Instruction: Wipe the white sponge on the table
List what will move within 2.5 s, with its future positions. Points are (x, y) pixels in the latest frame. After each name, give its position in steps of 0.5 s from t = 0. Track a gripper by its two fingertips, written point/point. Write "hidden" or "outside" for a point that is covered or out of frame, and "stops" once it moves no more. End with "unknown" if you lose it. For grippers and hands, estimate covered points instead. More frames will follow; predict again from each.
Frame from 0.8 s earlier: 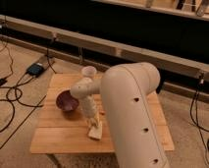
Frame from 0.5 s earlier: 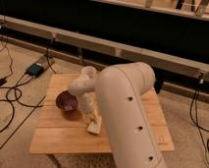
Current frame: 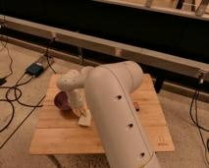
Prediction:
white sponge: (85, 118) (75, 123) (79, 132) (82, 131) (84, 125) (86, 119)
robot's right gripper: (79, 116)/(81, 116) (71, 125)/(72, 125) (75, 134)/(76, 134) (89, 130)/(90, 129) (86, 121)/(90, 120) (76, 116)/(93, 113)

